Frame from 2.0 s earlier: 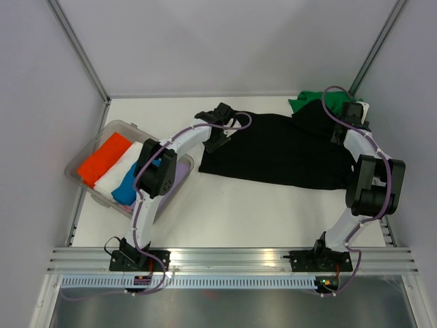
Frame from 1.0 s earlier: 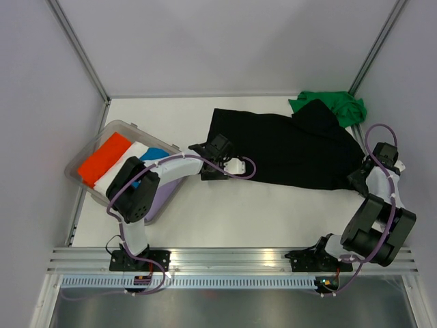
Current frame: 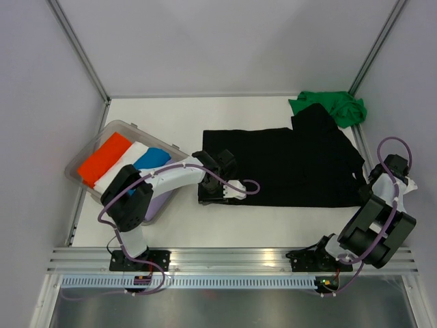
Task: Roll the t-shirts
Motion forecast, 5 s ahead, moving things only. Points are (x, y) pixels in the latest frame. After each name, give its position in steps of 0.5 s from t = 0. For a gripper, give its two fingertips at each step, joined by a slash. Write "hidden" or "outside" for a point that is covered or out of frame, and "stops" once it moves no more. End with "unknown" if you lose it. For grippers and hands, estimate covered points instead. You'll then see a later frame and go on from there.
robot's left gripper: (206, 197)/(206, 204) (208, 162)/(211, 170) (206, 174)/(208, 178) (202, 176)/(202, 176) (202, 174)/(202, 174) (208, 154)/(212, 159) (198, 122)/(210, 128) (196, 127)/(208, 132) (201, 130)/(211, 133) (208, 130)/(208, 130) (207, 133)/(207, 133)
robot's right gripper: (363, 202)/(366, 207) (362, 182)/(371, 194) (345, 182)/(346, 183) (343, 191)/(343, 191) (347, 170)/(347, 170) (345, 143)/(351, 148) (327, 113)/(336, 118) (322, 117)/(327, 119) (324, 123)/(324, 123) (326, 119)/(326, 119) (327, 128)/(327, 128)

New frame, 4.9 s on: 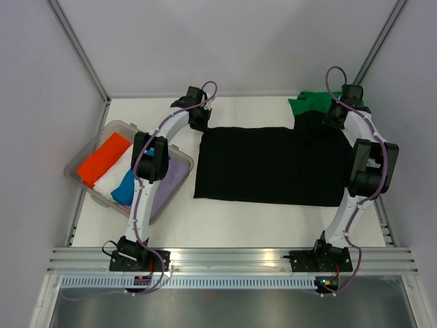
black t-shirt: (283, 165) (279, 172) (279, 178) (278, 179) (278, 180) (278, 180) (278, 180) (278, 180) (278, 181) (277, 184) (277, 185)
robot's left gripper: (208, 132)/(208, 132) (205, 136)/(205, 136) (203, 148)/(203, 148) (202, 155)/(205, 163) (208, 156)/(210, 168) (203, 161)/(204, 169) (204, 162)/(204, 169) (204, 166)/(204, 166) stops
robot's right gripper: (326, 124)/(326, 124) (336, 150)/(336, 150) (341, 164)/(341, 164) (337, 179)/(343, 184) (330, 156)/(340, 161) (307, 157)/(316, 160) (305, 152)/(313, 155) (311, 158)/(311, 158) (317, 162)/(317, 162) (317, 190)/(317, 190) (313, 195)/(313, 195)

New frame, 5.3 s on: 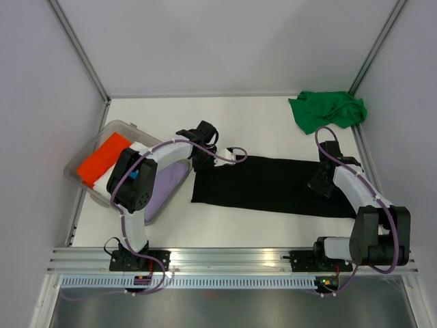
robot's left gripper: (204, 170)/(204, 170) (205, 163)/(205, 172) (215, 163)/(214, 173) (262, 167)/(260, 180) (299, 192)/(295, 205) (303, 191)/(299, 202) (306, 197)/(305, 202) (306, 198)/(306, 198) (306, 199)/(306, 199) (306, 198)/(306, 198) (303, 203)/(303, 203)
robot's right gripper: (313, 194)/(313, 194) (300, 194)/(303, 196) (301, 171)/(311, 176) (346, 185)/(352, 193) (344, 192)/(349, 200) (345, 193)/(350, 200) (345, 193)/(350, 200) (345, 198)/(349, 204) (351, 200)/(351, 200) (348, 207)/(348, 207) (353, 207)/(353, 207)

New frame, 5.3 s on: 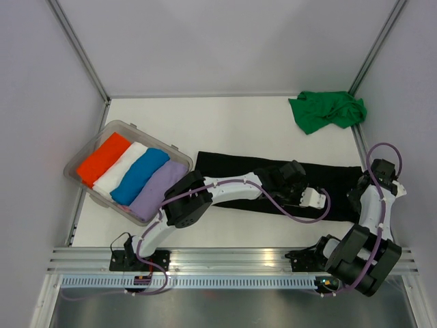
black t-shirt: (277, 187) (277, 187) (277, 187) (277, 187) (273, 191) (256, 195) (241, 191) (233, 182) (232, 181) (232, 181) (237, 168)
robot's left gripper: (301, 204)/(301, 204) (300, 200)/(298, 209) (284, 177)/(284, 182) (217, 155)/(219, 158) (214, 171)/(215, 174) (202, 203)/(203, 207) (199, 213)/(200, 218) (204, 213)/(206, 220) (205, 202)/(207, 212) (198, 200)/(199, 211) (204, 195)/(206, 207)
robot's right gripper: (352, 207)/(352, 207) (351, 208)/(355, 214) (357, 179)/(358, 181) (345, 177)/(345, 177) (334, 170)/(334, 170) (304, 149)/(304, 149) (257, 129)/(257, 129) (238, 116)/(244, 119) (278, 107)/(286, 113) (278, 126)/(281, 128) (270, 106)/(272, 108)

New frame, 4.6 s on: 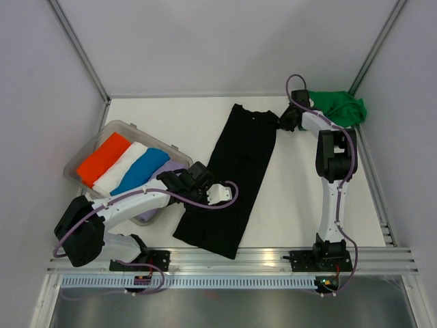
black t-shirt: (232, 181) (238, 166) stops
robot's left gripper: (198, 200)/(199, 211) (205, 195)/(207, 207) (204, 210)/(199, 224) (200, 224)/(194, 236) (199, 223)/(196, 230) (197, 229)/(197, 229) (199, 234)/(199, 234) (200, 226)/(199, 232) (206, 226)/(200, 236) stops
robot's right gripper: (278, 126)/(279, 127) (268, 103)/(273, 108) (279, 109)/(292, 113) (263, 191)/(270, 178) (260, 240)/(257, 226) (255, 240)/(251, 229) (256, 236)/(256, 236) (258, 229)/(258, 229) stops

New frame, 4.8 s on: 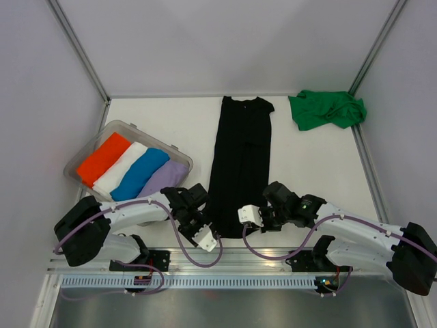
black t-shirt: (240, 169) (241, 168) (242, 164) (243, 158) (244, 154) (244, 151) (244, 149) stops
robot's left gripper: (204, 230)/(196, 238) (206, 229)/(206, 229) (208, 220)/(208, 220) (210, 207)/(210, 207) (213, 205)/(213, 205) (217, 196)/(217, 196) (215, 192)/(215, 192) (212, 189)/(212, 189) (212, 186)/(212, 186) stops
robot's right gripper: (258, 227)/(258, 227) (258, 227)/(258, 227) (261, 225)/(261, 225) (264, 212)/(264, 212) (267, 208)/(267, 208) (269, 205)/(269, 205) (260, 195)/(260, 195) (267, 192)/(267, 192) (268, 188)/(268, 188) (269, 181)/(271, 181) (267, 180)/(267, 180)

